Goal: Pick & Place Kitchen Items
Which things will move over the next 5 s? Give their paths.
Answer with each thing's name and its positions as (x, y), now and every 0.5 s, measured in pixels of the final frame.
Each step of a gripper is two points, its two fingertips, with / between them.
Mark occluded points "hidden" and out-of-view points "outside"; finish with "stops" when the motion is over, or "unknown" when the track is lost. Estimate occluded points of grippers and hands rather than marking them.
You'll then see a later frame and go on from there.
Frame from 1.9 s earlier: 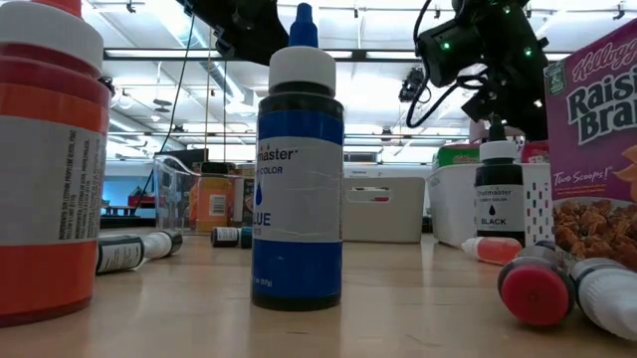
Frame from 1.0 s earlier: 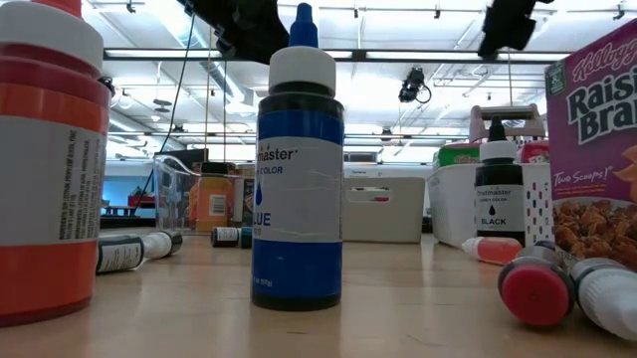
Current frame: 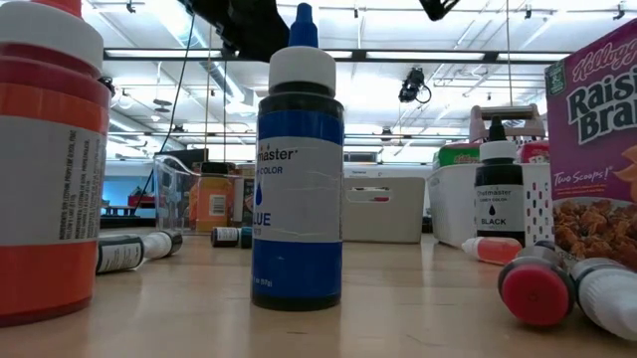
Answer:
red Froot Loops cereal box: hidden hidden hidden hidden hidden hidden hidden (131, 117) (249, 71) (307, 79) (319, 92)
robot's left gripper: (291, 62)/(302, 52) (295, 62)/(304, 43) outside (133, 33)/outside (31, 89)/(29, 57) (13, 104)/(14, 77) (19, 119)/(14, 103) (95, 73)/(95, 73) (242, 28)/(242, 28) (286, 42)/(286, 42) (297, 49)/(297, 49)
robot's right gripper: outside outside/(381, 8) (352, 51)/(349, 64) (336, 42)/(333, 50) (337, 44)/(332, 49) (336, 44)/(332, 48) (336, 44)/(332, 49) (326, 21)/(325, 31) outside (315, 7)/(311, 23) (322, 47)/(320, 56)

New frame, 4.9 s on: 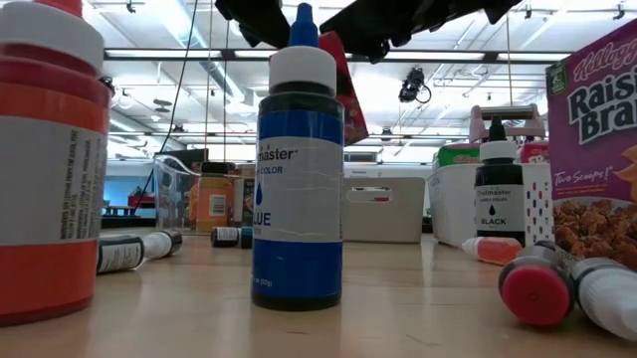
red Froot Loops cereal box: (320, 92) (314, 96) (315, 99) (392, 65) (508, 70) (535, 134) (559, 169) (567, 182) stops
robot's left gripper: (297, 48)/(297, 48) (298, 47)/(298, 47) (305, 40)/(305, 39) (297, 22)/(297, 21) (289, 14)/(289, 14) stops
robot's right gripper: (321, 38)/(318, 50) (322, 54)/(322, 55) (322, 58)/(322, 58) (384, 4)/(384, 4) (502, 24)/(502, 24) (529, 103)/(528, 103) (547, 138)/(547, 140) (590, 137)/(588, 141) (592, 112)/(592, 112) outside outside

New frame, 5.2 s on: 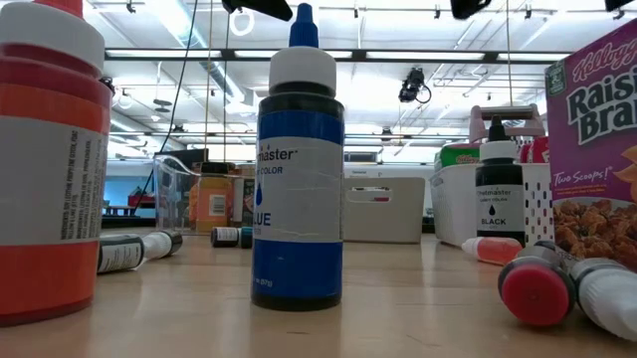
purple Raisin Bran cereal box: (605, 154) (605, 154) (606, 151) (609, 143) (611, 135) (593, 70) (451, 22) (486, 111) (488, 151) (484, 181) (480, 184)
robot's right gripper: outside outside/(486, 17) outside/(564, 33) outside/(576, 71) outside outside outside (512, 68)/(512, 68) (502, 108)/(502, 108) (502, 142)/(499, 141) (490, 118)/(483, 117)

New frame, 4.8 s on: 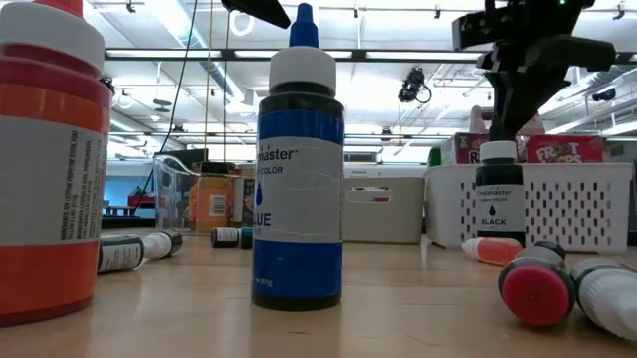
black food coloring bottle: (500, 194) (500, 194) (500, 194) (499, 194) (500, 192) (470, 157) (441, 122) (410, 97) (386, 121) (393, 191) (400, 201)
small orange bottle with white cap: (494, 250) (494, 250) (494, 250) (494, 250) (494, 250) (502, 251) (511, 252) (522, 253) (541, 254) stops
robot's left gripper: (287, 25)/(287, 24) (287, 23)/(287, 22) outside (257, 1)/outside (257, 3)/(257, 2) (257, 4)/(257, 3) (257, 4)/(257, 3) (257, 4)/(257, 3) (257, 4)/(257, 3) (256, 6)/(256, 5) (252, 21)/(252, 20)
robot's right gripper: (502, 139)/(496, 137) (472, 75)/(465, 78) (489, 22)/(474, 37) (503, 98)/(483, 111) (473, 79)/(457, 89) (490, 122)/(475, 131) (492, 139)/(486, 143) (406, 26)/(404, 29) (384, 91)/(386, 92) (386, 164)/(388, 164) (387, 177)/(389, 176)

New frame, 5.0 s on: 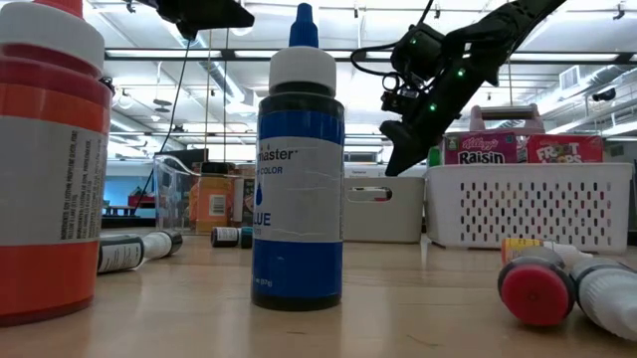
blue food coloring bottle: (299, 171) (299, 171) (299, 171) (299, 171) (299, 171) (299, 171) (299, 171) (298, 170) (297, 167) (332, 132) (385, 92)
robot's left gripper: (252, 21)/(252, 20) (252, 22)/(252, 21) (254, 11)/(254, 10) outside outside outside (325, 19)/outside outside (342, 64)/(315, 35) outside (410, 30)/(413, 26)
robot's right gripper: (387, 177)/(389, 176) (388, 170)/(395, 168) (375, 89)/(376, 97) outside outside outside outside outside outside outside outside/(459, 3)

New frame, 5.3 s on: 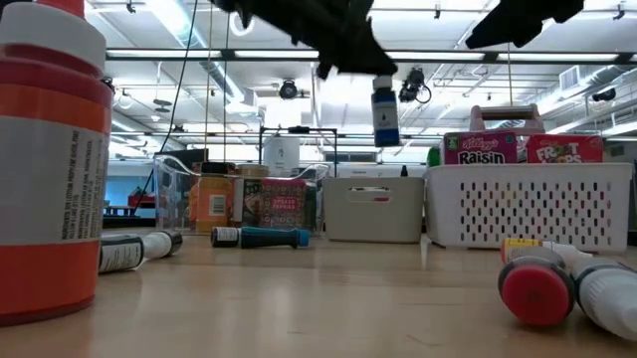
blue food coloring bottle: (384, 108) (378, 164) (372, 193) (370, 199) stops
robot's left gripper: (389, 72)/(392, 70) (378, 132)/(381, 131) (378, 160)/(380, 159) (372, 172)/(375, 171) (365, 175)/(370, 174) (367, 149)/(375, 147) (350, 43)/(354, 37) outside outside outside outside
robot's right gripper: (472, 35)/(466, 44) (458, 30)/(454, 37) (458, 30)/(454, 37) (458, 29)/(454, 37) (458, 29)/(454, 37) (458, 30)/(454, 37) (455, 22)/(451, 30) outside/(443, 10) stops

